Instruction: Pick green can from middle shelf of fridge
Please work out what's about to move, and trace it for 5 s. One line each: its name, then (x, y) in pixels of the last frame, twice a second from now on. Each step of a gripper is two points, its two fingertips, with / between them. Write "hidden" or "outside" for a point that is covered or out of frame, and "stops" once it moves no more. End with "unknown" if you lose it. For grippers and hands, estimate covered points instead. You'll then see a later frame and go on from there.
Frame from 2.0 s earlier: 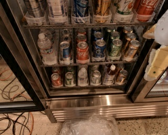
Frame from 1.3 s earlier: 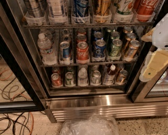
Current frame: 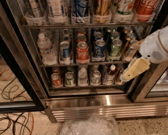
robot gripper: (122, 79)/(132, 46) (115, 78)/(128, 49) (108, 77)/(124, 52) (104, 73)/(125, 52) (100, 68)/(126, 53) (98, 65)/(126, 50) (98, 64)/(126, 50) (97, 65)/(126, 55) (98, 64)/(124, 56) (98, 63)/(123, 57) (102, 58)/(119, 55)

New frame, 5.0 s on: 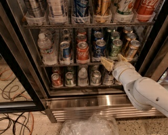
robot gripper: (102, 58)/(119, 55) (103, 55)/(120, 53) (103, 55)/(121, 53) (102, 55)/(122, 53) (105, 55)/(121, 53) (107, 54)/(120, 53) (107, 54)/(120, 53) (107, 53)/(120, 52) (105, 52)/(121, 51) (105, 51)/(121, 50) (105, 50)/(121, 49)

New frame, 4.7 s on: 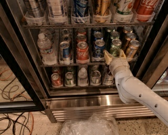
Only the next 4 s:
green can: (115, 48) (115, 48) (115, 48) (115, 48) (116, 47) (117, 44) (116, 49) (113, 56) (112, 60)
green can: (113, 43) (113, 43) (113, 43) (113, 43) (113, 43) (114, 44) (115, 46) (115, 48) (115, 48)
green can: (109, 36) (109, 36) (109, 36) (109, 36) (109, 36) (110, 37) (111, 39) (111, 41) (111, 41)
robot gripper: (105, 51)/(121, 50) (105, 50)/(122, 49) (107, 49)/(122, 49) (107, 49)/(121, 49) (108, 48)/(123, 48) (108, 45)/(125, 46) (107, 50)/(123, 51) (104, 58)/(120, 58) (103, 63)/(119, 61)

